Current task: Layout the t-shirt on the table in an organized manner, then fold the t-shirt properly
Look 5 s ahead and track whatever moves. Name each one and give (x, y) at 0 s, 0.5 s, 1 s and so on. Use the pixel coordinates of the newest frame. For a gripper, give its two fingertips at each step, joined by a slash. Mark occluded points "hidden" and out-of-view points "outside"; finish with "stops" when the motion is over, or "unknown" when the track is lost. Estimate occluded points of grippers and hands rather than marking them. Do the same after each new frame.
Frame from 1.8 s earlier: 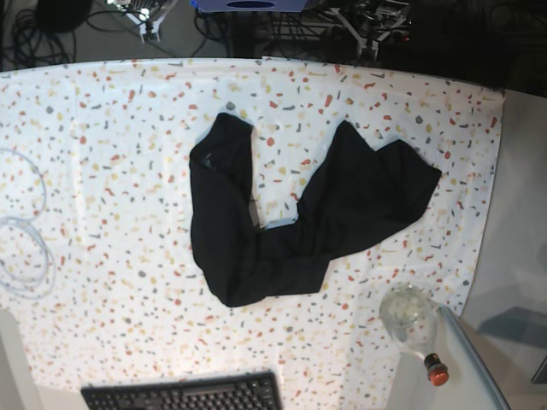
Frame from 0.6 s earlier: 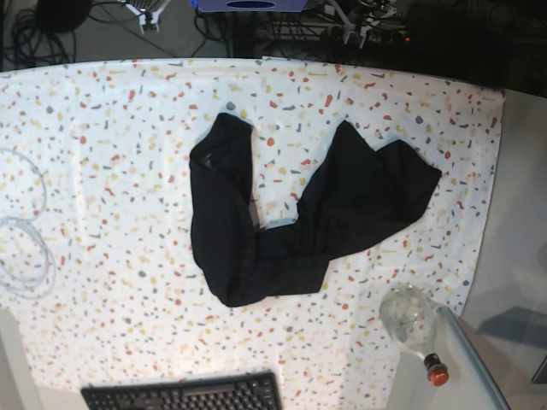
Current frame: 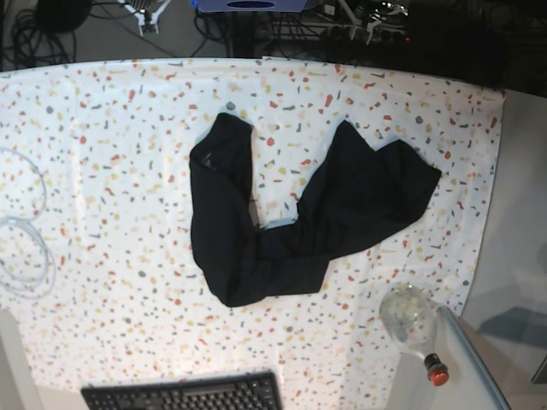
black t-shirt: (301, 214) (301, 214) (301, 214) (301, 214) (299, 215) (294, 218) (289, 220) (285, 222) (282, 224) (282, 223) (277, 221)
robot's left gripper: (353, 12)/(353, 12) (427, 14)/(426, 14) (438, 95)/(437, 95) (457, 158)/(447, 159) (479, 167)/(469, 168) (477, 164)/(466, 166) (478, 162)/(467, 163) (476, 160)/(466, 162) (476, 162)/(466, 164) (475, 162)/(465, 164) (452, 158)/(452, 158)
robot's right gripper: outside (119, 7)/(119, 7) (103, 115)/(103, 115) (216, 196)/(191, 207) (271, 207)/(245, 223) (247, 216)/(223, 231) (178, 240)/(152, 250) (207, 238)/(181, 251) (204, 248)/(187, 257) (192, 249)/(191, 250) (172, 269)/(171, 270)

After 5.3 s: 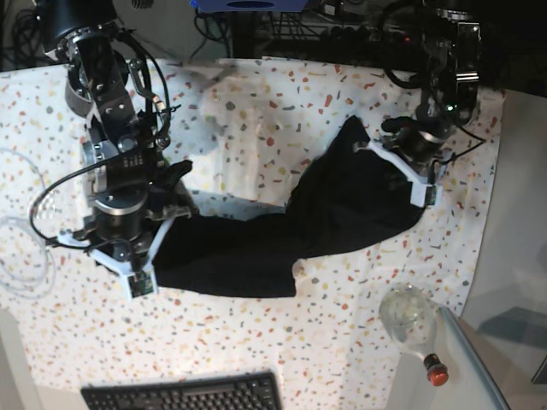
black t-shirt: (270, 220) (238, 222) (241, 211) (246, 208) (245, 207) (239, 196) stops
robot's left gripper: (384, 185)/(383, 185) (404, 214)/(404, 214) (419, 214)/(419, 214) (424, 219)/(424, 219) (462, 222)/(462, 222) (465, 215)/(465, 215) (483, 202)/(442, 203) (497, 187)/(460, 191) (503, 182)/(466, 187) (480, 199)/(441, 200) (442, 235)/(402, 235)
robot's right gripper: (125, 275)/(124, 276) (43, 277)/(41, 277) (66, 198)/(65, 198) (48, 269)/(47, 270) (114, 124)/(113, 124) (106, 141)/(85, 154) (120, 234)/(97, 244) (153, 233)/(131, 236) (158, 241)/(134, 240) (180, 230)/(158, 229) (170, 226)/(168, 226)

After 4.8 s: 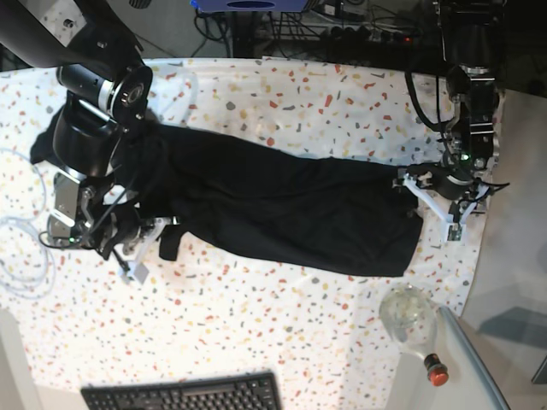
black t-shirt: (239, 196) (239, 196) (252, 191) (253, 180) (254, 169) (255, 164) (255, 165) (233, 220) (197, 347) (175, 264) (190, 229)
robot's left gripper: (449, 215)/(410, 213) (417, 218)/(392, 218) (411, 189)/(409, 189) (407, 146)/(404, 146) (468, 131)/(430, 133) (448, 222)/(414, 229) (426, 223)/(399, 226) (377, 270)/(375, 270) outside (370, 250)/(369, 250) (392, 187)/(390, 187)
robot's right gripper: (170, 226)/(168, 226) (170, 226)/(168, 226) (169, 226)/(167, 226) (164, 226)/(162, 226) (159, 225)/(157, 225) (160, 224)/(158, 225) (157, 224)/(155, 225) (115, 271)/(113, 272) outside (24, 238)/(22, 238) (50, 187)/(28, 190)

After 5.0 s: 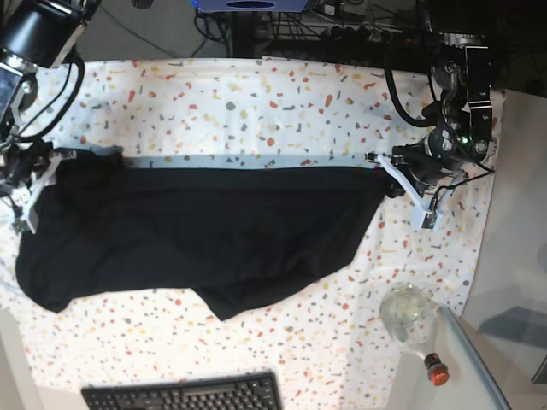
black t-shirt: (190, 229) (193, 224) (193, 224) (193, 224) (194, 225) (194, 225) (193, 226) (197, 222) (195, 211) (192, 202) (192, 202)
robot's left gripper: (392, 187)/(390, 187) (391, 186)/(390, 185) (394, 186)/(392, 185) (392, 184)/(390, 184) (395, 185)/(394, 184) (394, 184)/(393, 184) (394, 184)/(392, 184) (409, 189)/(407, 189) stops
robot's right gripper: (50, 187)/(28, 190) (116, 157)/(87, 171) (147, 158)/(144, 159) (89, 141)/(88, 141) (143, 197)/(126, 205) (141, 192)/(124, 198) (101, 185)/(100, 186) (38, 156)/(37, 156) outside (32, 138)/(8, 145) (180, 141)/(160, 156)

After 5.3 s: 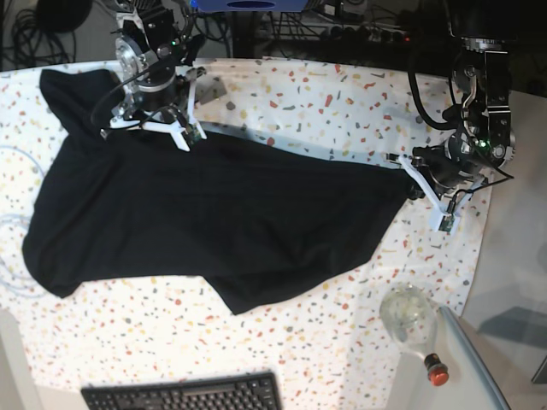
black t-shirt: (192, 202) (191, 202) (186, 229) (205, 350) hidden (168, 297) (178, 261) (188, 243) stops
robot's left gripper: (413, 190)/(411, 190) (413, 190)/(412, 190) (402, 248)/(401, 248) outside outside (325, 238)/(324, 238) (371, 229)/(369, 228) (368, 193)/(367, 193) stops
robot's right gripper: (175, 133)/(153, 146) (164, 132)/(141, 145) (99, 190)/(96, 191) (38, 387)/(36, 388) outside (78, 220)/(76, 221) (83, 173)/(81, 175) (70, 185)/(35, 191) (29, 139)/(4, 130) (44, 139)/(19, 130) (67, 138)/(41, 131)

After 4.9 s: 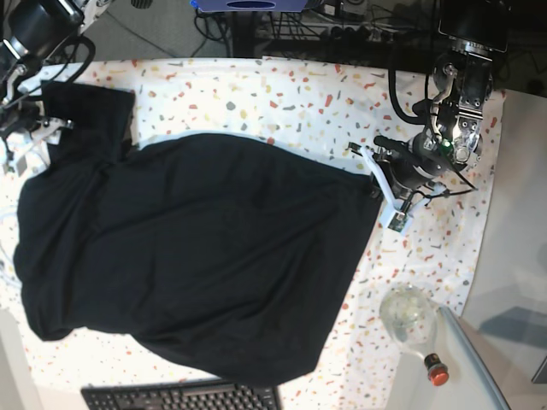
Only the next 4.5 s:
black t-shirt: (188, 243) (187, 243) (182, 297) (162, 363) (132, 389) (190, 302) (208, 236) (209, 227) stops
robot's left gripper: (371, 191)/(369, 190) (371, 191)/(370, 191) (371, 335)/(370, 334) outside outside (347, 202)/(346, 201) (347, 153)/(346, 152) (381, 152)/(363, 134) (406, 182)/(406, 182) (397, 152)/(397, 152)
robot's right gripper: (65, 137)/(40, 129) (48, 134)/(48, 134) outside outside outside (28, 180)/(28, 180) (31, 143)/(31, 143) (15, 146)/outside (54, 256)/(54, 256) (44, 234)/(44, 234)

